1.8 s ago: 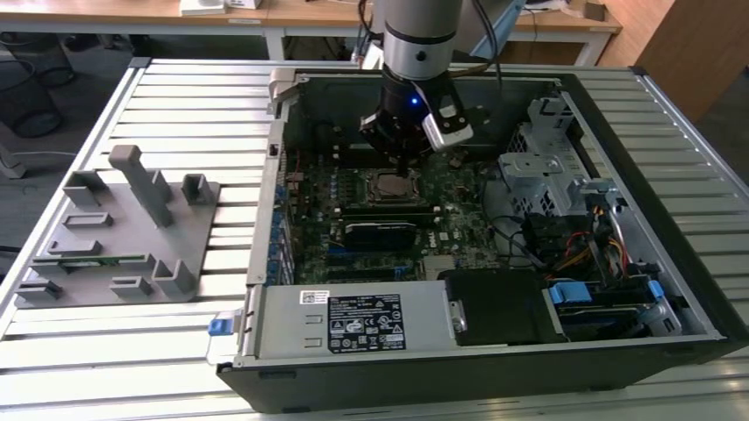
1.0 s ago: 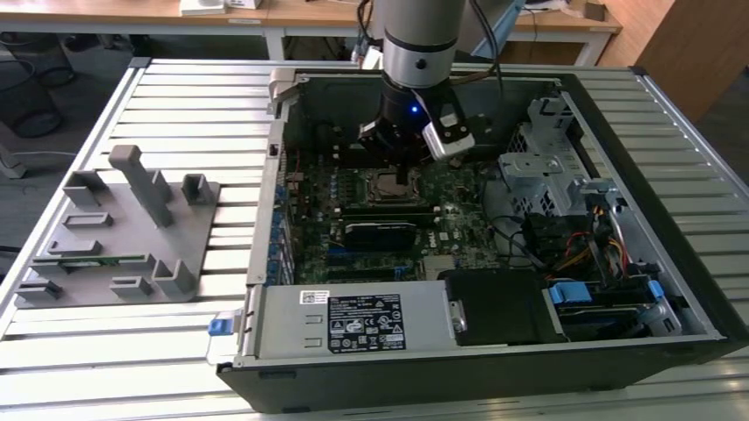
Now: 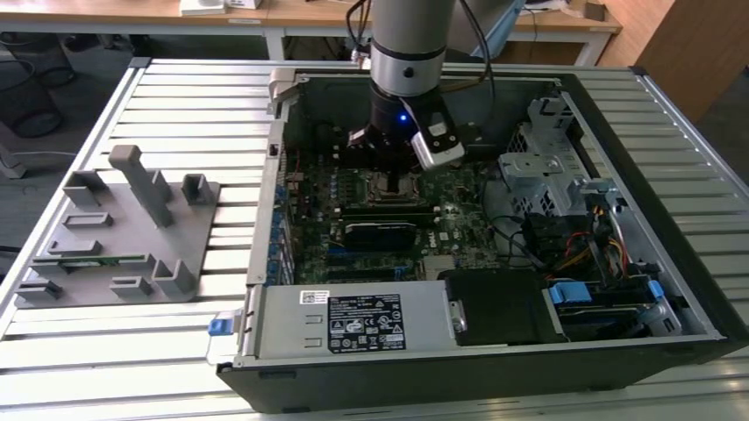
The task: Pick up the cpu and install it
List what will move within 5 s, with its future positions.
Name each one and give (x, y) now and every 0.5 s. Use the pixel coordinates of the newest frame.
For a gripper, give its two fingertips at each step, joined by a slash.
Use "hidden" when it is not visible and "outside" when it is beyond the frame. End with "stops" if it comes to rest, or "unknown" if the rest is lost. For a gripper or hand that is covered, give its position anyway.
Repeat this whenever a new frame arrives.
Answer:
gripper: (391, 194)/(390, 194) (387, 198)/(387, 198) (383, 199)/(383, 199) (381, 201)/(380, 201) (380, 205)/(380, 205) (380, 208)/(379, 208) (378, 208)/(378, 208) (377, 207)/(377, 207) (375, 209)/(375, 209) stops

